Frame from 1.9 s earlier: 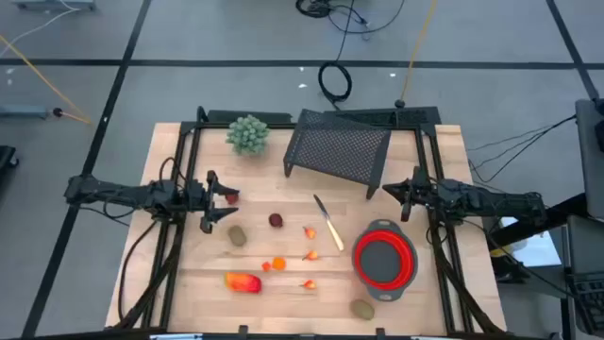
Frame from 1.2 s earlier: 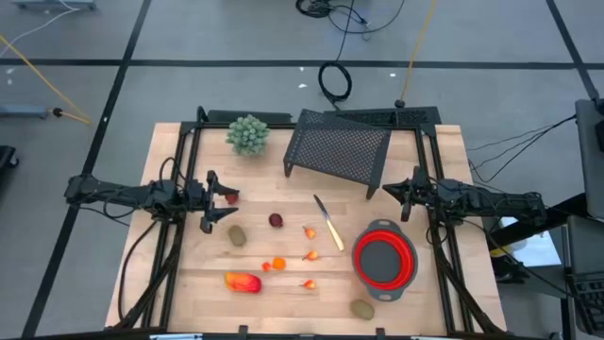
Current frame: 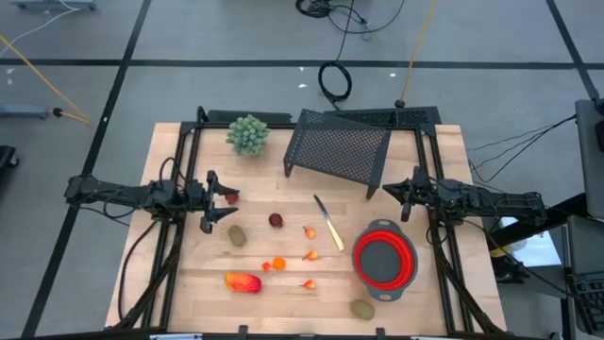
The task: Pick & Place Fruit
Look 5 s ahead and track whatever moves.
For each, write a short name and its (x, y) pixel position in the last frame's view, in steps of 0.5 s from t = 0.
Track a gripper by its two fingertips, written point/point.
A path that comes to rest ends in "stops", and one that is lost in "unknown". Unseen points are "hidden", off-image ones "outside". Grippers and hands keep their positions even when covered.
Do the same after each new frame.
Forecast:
robot's right gripper: (383, 187)/(383, 187) (383, 187)/(383, 187) (383, 187)/(383, 187) (383, 187)/(383, 187) (384, 181)/(384, 181) (387, 187)/(387, 187) (392, 213)/(392, 213) (408, 229)/(408, 229) (425, 233)/(425, 233) (424, 235)/(425, 231) (422, 240)/(427, 225)

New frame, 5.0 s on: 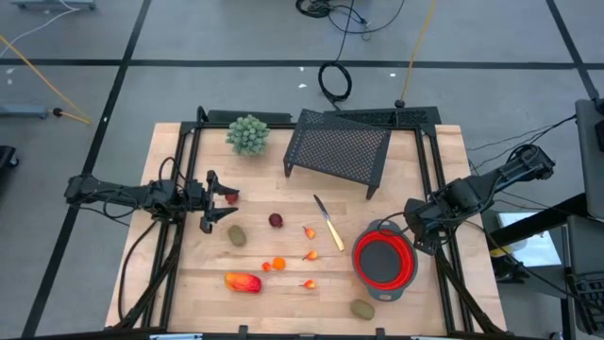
red and grey colander: (384, 260) (384, 260) (384, 260) (387, 260) (392, 269) (389, 266) (369, 239) (324, 191) (301, 161) (303, 145) (302, 134)
robot's left gripper: (240, 193)/(238, 209) (240, 193)/(239, 209) (240, 193)/(239, 209) (240, 193)/(239, 209) (239, 192)/(237, 208) (234, 186)/(230, 201) (231, 176)/(232, 192) (227, 172)/(227, 188) (227, 170)/(227, 186) (243, 162)/(247, 180) (265, 142)/(277, 157)
robot's right gripper: (422, 240)/(427, 225) (412, 245)/(420, 228) (404, 252)/(412, 237) (405, 247)/(409, 239) (403, 245)/(403, 244) (399, 244)/(399, 244) (382, 212)/(382, 212) (345, 171)/(345, 171) (327, 143)/(328, 143) (331, 125)/(331, 125) (331, 117)/(332, 116)

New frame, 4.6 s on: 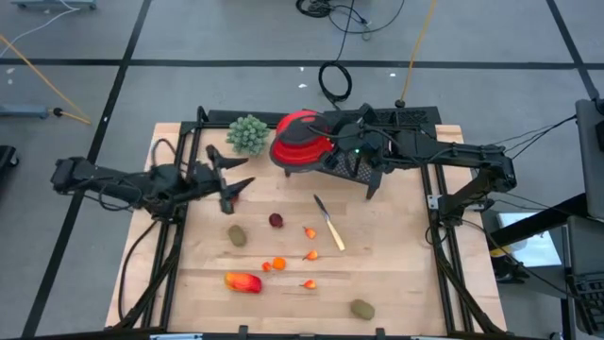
red and grey colander: (303, 142) (302, 132) (301, 123) (298, 120) (296, 123) (295, 122) (292, 124) (289, 124) (289, 124) (290, 121) (298, 126)
robot's left gripper: (251, 159)/(256, 177) (262, 136)/(275, 150) (265, 127)/(279, 140) (265, 117)/(279, 130) (266, 118)/(279, 131) (265, 118)/(278, 132) (257, 115)/(272, 126) (264, 119)/(265, 120) (263, 118)/(263, 118) (259, 113)/(260, 113) (266, 117)/(267, 117)
robot's right gripper: (330, 124)/(330, 124) (334, 114)/(334, 113) (337, 107)/(337, 107) (328, 113)/(328, 113) (327, 113)/(328, 113) (327, 114)/(328, 114) (325, 116)/(325, 115) (320, 117)/(321, 117) (315, 125)/(320, 121) (323, 131)/(333, 121) (331, 129)/(341, 120)

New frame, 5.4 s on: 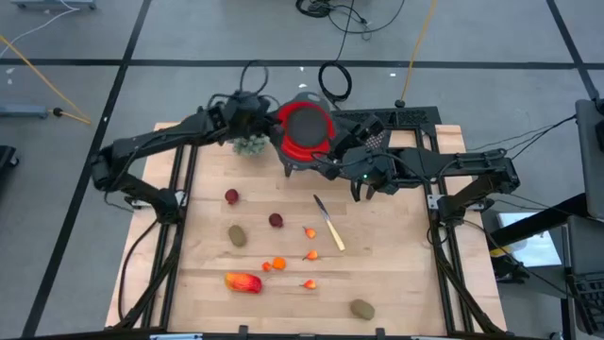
red and grey colander: (304, 130) (305, 128) (306, 126) (307, 125) (308, 126) (311, 128) (315, 130) (321, 130) (325, 123) (326, 128) (326, 129)
robot's left gripper: (282, 119)/(282, 119) (292, 117)/(292, 117) (286, 112)/(286, 112) (286, 112)/(286, 112) (286, 115)/(286, 115) (290, 122)/(290, 122) (295, 127)/(295, 127) (298, 130)/(298, 130) (298, 120)/(298, 120) (301, 125)/(301, 125) (301, 125)/(301, 125)
robot's right gripper: (329, 134)/(339, 124) (351, 142)/(360, 133) (356, 141)/(365, 132) (364, 143)/(373, 134) (381, 139)/(387, 132) (395, 146)/(396, 144) (398, 163)/(398, 163) (403, 168)/(403, 168) stops

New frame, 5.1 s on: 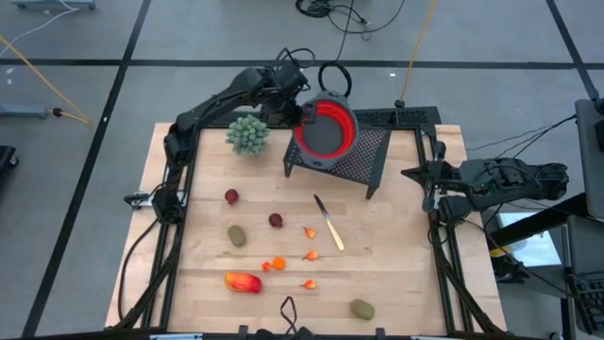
robot's left gripper: (300, 125)/(300, 125) (303, 128)/(304, 128) (302, 127)/(303, 127) (301, 127)/(303, 127) (297, 125)/(307, 127) (289, 124)/(301, 126) (272, 135)/(282, 138) (279, 160)/(283, 164) (281, 202)/(281, 202) (276, 227)/(277, 230) (255, 249)/(258, 260)

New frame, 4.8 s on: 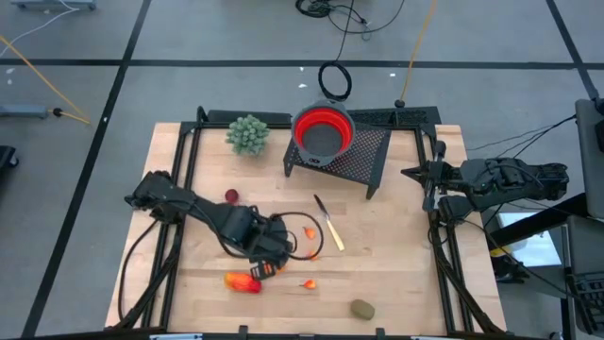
robot's left gripper: (260, 243)/(262, 250) (250, 249)/(254, 267) (248, 245)/(252, 268) (252, 246)/(256, 274) (253, 260)/(254, 286) (257, 268)/(254, 294) (250, 271)/(246, 296) (244, 273)/(241, 298) (241, 272)/(237, 296) (242, 273)/(238, 296) (241, 277)/(239, 290)

